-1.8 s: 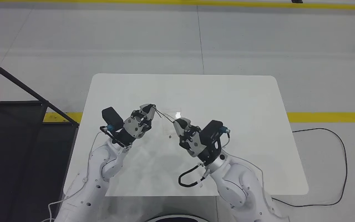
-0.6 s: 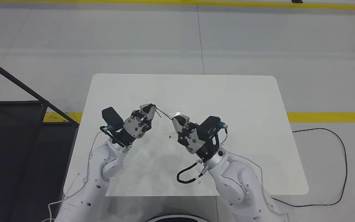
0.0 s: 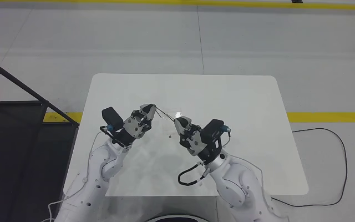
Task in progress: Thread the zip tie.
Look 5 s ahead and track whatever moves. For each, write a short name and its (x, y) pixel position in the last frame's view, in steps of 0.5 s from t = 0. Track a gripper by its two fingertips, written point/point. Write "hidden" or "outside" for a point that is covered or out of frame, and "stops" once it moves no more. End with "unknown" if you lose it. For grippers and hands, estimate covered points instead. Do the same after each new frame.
robot's right gripper: (175, 119)/(175, 119) (176, 121)/(176, 121) (175, 122)/(175, 122) (174, 122)/(174, 122) (173, 121)/(173, 121) (173, 121)/(173, 121) (174, 122)/(174, 122) (172, 122)/(173, 121) (171, 121)/(171, 121) (170, 120)/(170, 120) (167, 119)/(167, 119)

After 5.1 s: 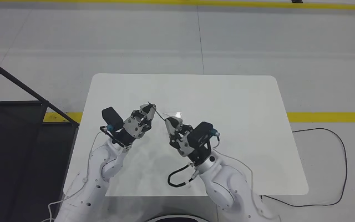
black zip tie: (157, 112) (155, 110) (156, 110) (156, 111) (157, 116) (156, 124) (156, 125) (154, 124) (154, 125) stops
black zip tie: (157, 112) (157, 112) (155, 112) (155, 114) (156, 116) (159, 122) (160, 123) (160, 124) (160, 125) stops
robot's left gripper: (155, 104)/(155, 104) (155, 104)/(155, 104) (152, 105)/(153, 105) (155, 109)/(155, 109) (153, 108)/(153, 109) (154, 114)/(155, 114) (156, 116)/(156, 116) (156, 115)/(156, 115) (157, 116)/(157, 117) stops
robot's right gripper: (166, 119)/(166, 119) (164, 116)/(164, 116) (168, 116)/(168, 116) (167, 117)/(167, 117) (160, 128)/(177, 116) (174, 153)/(196, 128) (179, 153)/(195, 131) (169, 144)/(176, 132) (163, 137)/(167, 131) (161, 134)/(164, 130) (162, 131)/(164, 129)

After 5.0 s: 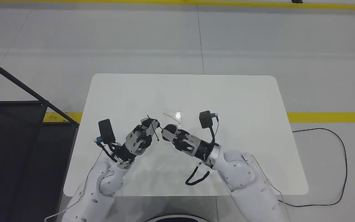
black zip tie: (153, 128) (153, 128) (152, 123) (154, 132) (157, 140) (159, 149) (158, 146) (158, 144) (157, 142) stops
black zip tie: (159, 127) (159, 127) (160, 122) (163, 130) (166, 138) (169, 147) (168, 146) (168, 145) (169, 145) (174, 147) (179, 148)
robot's left gripper: (156, 119)/(157, 119) (156, 119)/(156, 119) (149, 112)/(157, 125) (135, 110)/(140, 132) (147, 115)/(139, 134) (155, 120)/(140, 131) (157, 131)/(143, 131) (159, 135)/(144, 136) (159, 138)/(149, 138) (155, 139)/(155, 139) (152, 136)/(152, 136)
robot's right gripper: (162, 131)/(164, 129) (163, 130)/(163, 130) (165, 129)/(165, 129) (172, 131)/(172, 131) (181, 149)/(181, 149) (178, 151)/(178, 151) (179, 150)/(179, 150) (177, 148)/(177, 148) (176, 148)/(176, 148) (176, 149)/(176, 149) (185, 152)/(185, 151)

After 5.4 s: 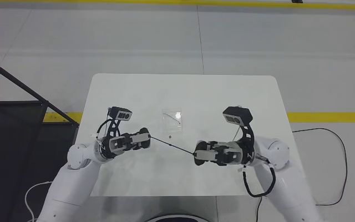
black zip tie: (159, 140) (160, 141) (156, 137) (157, 129) (161, 120) (167, 116) (175, 114) (176, 113) (177, 112) stops
black zip tie: (183, 150) (185, 152) (176, 148) (170, 140) (169, 131) (168, 128) (167, 127) (165, 126) (166, 125) (169, 125) (170, 125)
robot's left gripper: (151, 135)/(151, 135) (150, 134)/(150, 134) (152, 129)/(139, 131) (125, 116)/(107, 126) stops
robot's right gripper: (194, 154)/(194, 154) (198, 156)/(198, 156) (187, 157)/(187, 156) (178, 136)/(178, 136) (177, 135)/(177, 135) (182, 130)/(183, 129) (176, 128)/(176, 128) (170, 128)/(170, 128) (164, 129)/(170, 125) (162, 131)/(173, 124) (155, 130)/(189, 116)

